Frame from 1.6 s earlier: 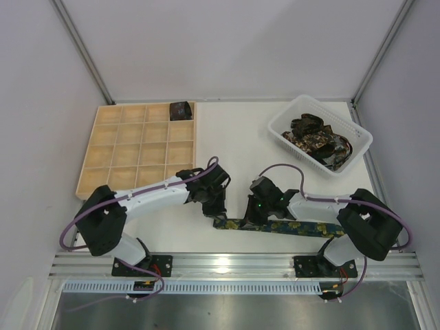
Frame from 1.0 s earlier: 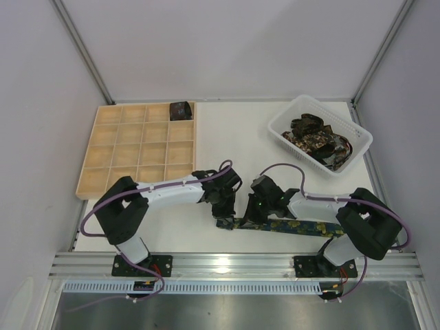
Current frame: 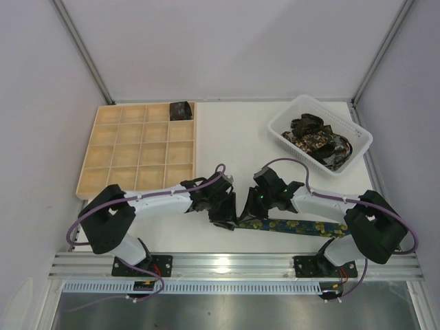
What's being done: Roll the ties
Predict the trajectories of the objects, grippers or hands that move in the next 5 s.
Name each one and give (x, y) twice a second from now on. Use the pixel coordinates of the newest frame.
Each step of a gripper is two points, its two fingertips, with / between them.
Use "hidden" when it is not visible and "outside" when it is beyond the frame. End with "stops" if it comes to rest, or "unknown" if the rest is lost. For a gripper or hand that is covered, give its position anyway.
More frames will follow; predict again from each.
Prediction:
robot's left gripper: (228, 224)/(237, 224) (228, 226)/(238, 226) (228, 226)/(238, 226) (228, 225)/(239, 225) (225, 215)/(231, 214) (224, 213)/(227, 213) (223, 215)/(225, 214) (224, 211)/(226, 210) (224, 204)/(226, 204) (224, 204)/(225, 203) (223, 208)/(224, 208)
robot's right gripper: (240, 220)/(240, 220) (234, 220)/(238, 222) (233, 223)/(236, 224) (233, 220)/(233, 220) (235, 218)/(235, 218) (235, 215)/(235, 215) (236, 213)/(236, 213) (236, 208)/(236, 208) (235, 205)/(235, 205) (238, 207)/(238, 207) (235, 201)/(237, 201)

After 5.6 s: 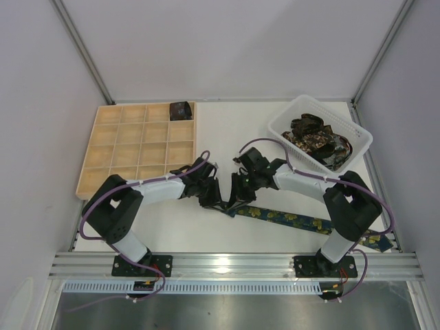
navy tie with yellow flowers: (311, 224) (312, 224) (312, 224) (313, 224) (314, 223) (315, 221) (316, 221) (311, 221) (305, 222) (302, 222) (301, 222)
robot's left gripper: (223, 208)/(224, 208) (223, 209)/(224, 208) (224, 208)/(225, 208) (225, 206)/(226, 206) (224, 205)/(226, 205) (217, 186)/(228, 185) (222, 195)/(232, 194) (226, 202)/(226, 202) (213, 214)/(213, 214) (213, 213)/(213, 213) (215, 211)/(215, 211)
robot's right gripper: (229, 207)/(230, 207) (230, 210)/(238, 211) (231, 212)/(237, 213) (233, 206)/(233, 206) (241, 204)/(241, 204) (243, 203)/(243, 203) (243, 204)/(243, 204) (240, 206)/(240, 206) (234, 204)/(236, 204) (227, 212)/(227, 212) (225, 214)/(225, 214)

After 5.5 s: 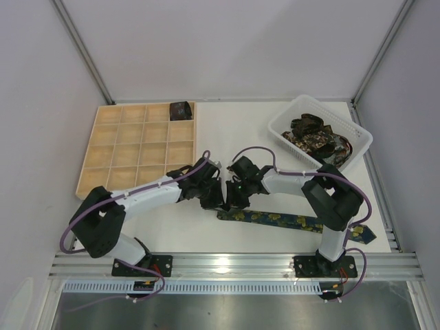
robot's left gripper: (226, 210)/(226, 210) (233, 212)/(233, 212) (236, 213)/(236, 213) (239, 215)/(239, 215) (236, 217)/(246, 216) (236, 217)/(247, 217) (236, 218)/(248, 218) (234, 218)/(247, 217) (220, 214)/(232, 213) (227, 220)/(231, 220) (224, 215)/(224, 215)
robot's right gripper: (224, 214)/(224, 214) (232, 214)/(232, 214) (244, 218)/(244, 218) (245, 216)/(245, 216) (241, 199)/(241, 199) (237, 206)/(237, 206) (238, 214)/(238, 214) (242, 218)/(242, 218) (242, 219)/(242, 219) (243, 219)/(243, 219) (245, 222)/(245, 222)

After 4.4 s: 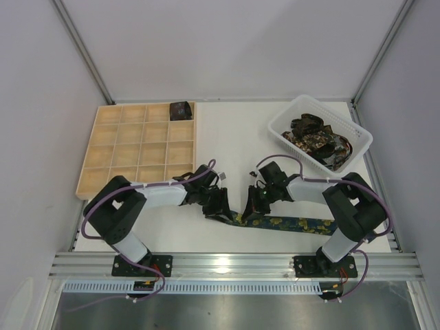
navy tie with yellow flowers: (301, 225) (297, 225) (290, 223) (291, 223) (291, 223) (291, 223) (292, 223) (293, 223) (293, 223) stops
robot's left gripper: (225, 221)/(232, 219) (226, 216)/(226, 216) (219, 218)/(219, 218) (218, 216)/(218, 216) (229, 214)/(229, 214) (234, 216)/(234, 216) (237, 218)/(237, 218) (238, 220)/(242, 220) (236, 222)/(250, 223) (231, 223)/(245, 225) (234, 215)/(249, 218)
robot's right gripper: (243, 219)/(243, 219) (244, 220)/(244, 220) (241, 220)/(241, 220) (234, 218)/(234, 218) (230, 218)/(230, 218) (236, 217)/(236, 217) (250, 221)/(250, 221) (249, 218)/(249, 218) (241, 203)/(241, 203) (240, 207)/(240, 207) (246, 200)/(246, 200)

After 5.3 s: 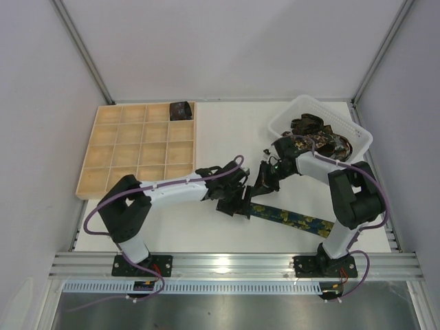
navy tie with yellow flowers: (294, 219) (294, 219) (294, 219) (294, 219) (294, 219) (292, 219) (279, 219) (269, 219) (269, 217) stops
robot's left gripper: (233, 214)/(249, 217) (218, 195)/(232, 194) (218, 203)/(232, 202) (223, 202)/(236, 202) (228, 203)/(239, 202) (231, 209)/(231, 209) (212, 217)/(212, 217) (208, 216)/(208, 216) (207, 214)/(207, 214) (210, 210)/(210, 210) (212, 209)/(212, 209)
robot's right gripper: (250, 195)/(250, 195) (242, 200)/(242, 200) (241, 204)/(241, 204) (245, 205)/(245, 205) (246, 205)/(246, 205) (243, 208)/(243, 208) (231, 217)/(231, 217) (226, 217)/(226, 217) (230, 219)/(230, 219) (225, 217)/(225, 217) (220, 211)/(220, 211)

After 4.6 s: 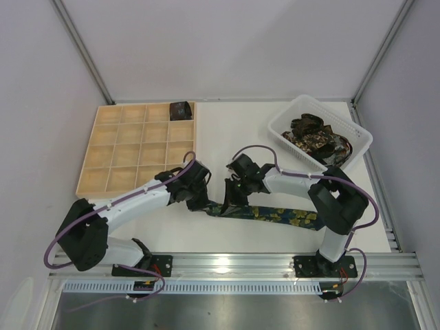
navy tie with yellow flowers: (269, 214) (271, 214) (272, 213) (273, 211) (275, 211) (276, 211) (276, 211) (276, 211) (276, 211) (274, 211) (258, 204)
robot's left gripper: (210, 209)/(210, 209) (213, 209)/(213, 209) (227, 208)/(227, 208) (235, 211)/(235, 211) (238, 212)/(249, 211) (237, 212)/(252, 212) (238, 211)/(254, 212) (231, 204)/(247, 204) (223, 214)/(237, 212) (231, 214)/(232, 214) (218, 210)/(219, 210)
robot's right gripper: (222, 213)/(222, 213) (221, 212)/(221, 212) (226, 212)/(226, 212) (238, 206)/(238, 206) (252, 208)/(252, 208) (245, 204)/(245, 204) (243, 208)/(243, 208) (244, 208)/(244, 208) (245, 209)/(245, 209) (244, 209)/(244, 209) (232, 213)/(232, 213)

